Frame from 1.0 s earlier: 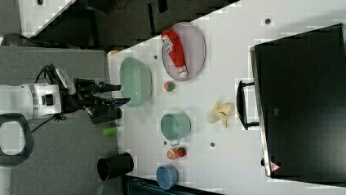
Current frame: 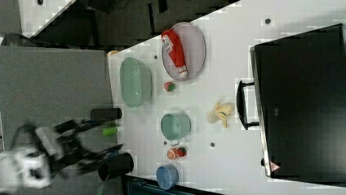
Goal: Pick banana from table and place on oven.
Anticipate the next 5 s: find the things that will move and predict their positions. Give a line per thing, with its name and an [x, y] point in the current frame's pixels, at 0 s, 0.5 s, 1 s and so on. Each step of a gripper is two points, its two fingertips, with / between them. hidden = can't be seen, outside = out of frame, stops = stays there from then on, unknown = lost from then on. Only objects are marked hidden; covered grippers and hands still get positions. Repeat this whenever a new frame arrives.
plush peeled banana: [221, 113] [221, 113] [221, 113] [221, 113] [216, 109] [210, 106] [174, 106] [154, 97] [220, 110] [285, 123] [290, 117]
black robot gripper: [110, 120]/[123, 145] [143, 115]/[155, 138] [175, 109]/[188, 130] [207, 104]/[220, 122] [208, 105]/[217, 117] [205, 107]/[212, 113] [170, 107]/[178, 115] [151, 100]/[159, 109] [212, 112]/[220, 123] [273, 124]/[280, 137] [268, 116]/[279, 136]

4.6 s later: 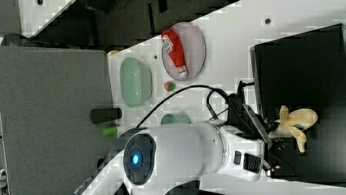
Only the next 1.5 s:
plush peeled banana: [293, 124] [290, 116] [287, 108] [287, 106]
black robot gripper: [281, 125]/[288, 138] [266, 115]/[278, 136] [252, 105]/[269, 133] [180, 99]/[197, 120]

